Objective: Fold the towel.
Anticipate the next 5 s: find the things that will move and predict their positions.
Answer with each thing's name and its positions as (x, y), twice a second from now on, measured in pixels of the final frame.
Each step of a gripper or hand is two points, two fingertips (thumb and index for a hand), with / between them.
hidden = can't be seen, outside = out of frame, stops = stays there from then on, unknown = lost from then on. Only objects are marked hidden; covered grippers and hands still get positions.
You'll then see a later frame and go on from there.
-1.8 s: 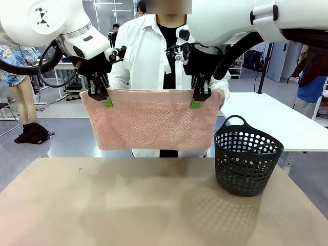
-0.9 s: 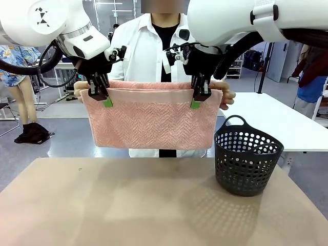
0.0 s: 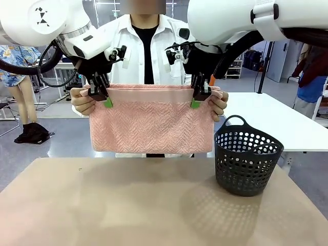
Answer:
pink towel: (152, 119) (152, 114) (151, 112) (147, 119) (141, 145) (139, 188) (139, 188) (149, 186) (167, 186) (167, 190) (160, 200)
hand on the left: (88, 92)/(93, 98) (86, 87)/(93, 95) (89, 81)/(94, 91) (92, 98)/(96, 107) (93, 134)/(84, 143) (94, 174)/(77, 181) (106, 174)/(92, 175) (139, 164)/(130, 166) (180, 167)/(177, 171) (173, 165)/(169, 169) (149, 159)/(146, 163)
hand on the right: (213, 93)/(211, 98) (215, 89)/(211, 95) (212, 84)/(207, 89) (201, 96)/(197, 102) (191, 133)/(189, 142) (186, 170)/(193, 185) (184, 173)/(192, 178) (184, 172)/(190, 176) (190, 172)/(192, 177) (188, 176)/(190, 181) (181, 183)/(186, 191)
robot's left gripper: (109, 109)/(111, 100) (109, 106)/(111, 94) (102, 87)/(105, 69) (33, 35)/(27, 27) outside outside stops
robot's right gripper: (193, 102)/(195, 110) (193, 97)/(195, 109) (202, 72)/(203, 89) (273, 32)/(268, 38) outside/(321, 11) stops

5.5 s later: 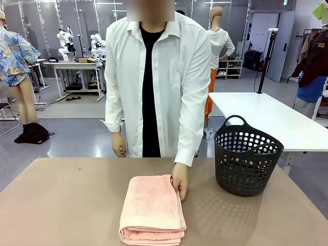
black perforated basket: (247, 158) (247, 158) (247, 158) (244, 155) (245, 97) (246, 97) (248, 97) (250, 97) stops
hand on the left: (125, 153)/(122, 157) (113, 157)/(109, 162) (145, 158)/(139, 163) (143, 157)/(137, 162) (185, 145)/(181, 149) (204, 137)/(199, 141) (213, 133)/(207, 138) (215, 134)/(208, 138) (216, 134)/(210, 138) (215, 138)/(209, 143) (213, 145)/(207, 151)
hand on the right: (175, 189)/(181, 200) (197, 156)/(192, 162) (231, 116)/(237, 125) (225, 121)/(232, 128) (225, 90)/(228, 96) (230, 85)/(230, 90) outside outside outside outside outside
robot's left gripper: outside outside outside (47, 132)/(28, 136) (69, 161)/(49, 166) (69, 162)/(49, 167) (79, 165)/(60, 173) (101, 190)/(85, 199) (119, 205)/(104, 216) (130, 196)/(117, 208) (138, 198)/(126, 210)

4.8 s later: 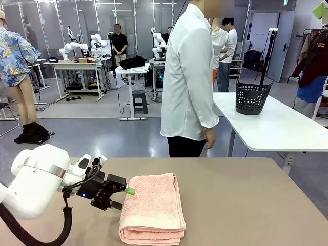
pink towel: (153, 210) (153, 210) (151, 208) (140, 206) (95, 203) (56, 200) (44, 198) (42, 199) stops
hand on the left: (213, 142)/(207, 148) (214, 150)/(207, 155) (211, 139)/(204, 145) (210, 131)/(202, 136) (212, 131)/(205, 136) (214, 131)/(207, 136) (214, 134)/(207, 139) stops
robot's left gripper: (135, 194)/(123, 206) (141, 205)/(137, 210) (140, 205)/(139, 205) (131, 197)/(130, 199) (90, 193)/(89, 195) (43, 190)/(42, 191) (30, 187)/(28, 191) (29, 184)/(25, 192) (16, 175)/(4, 187) (11, 169)/outside (11, 171)/outside

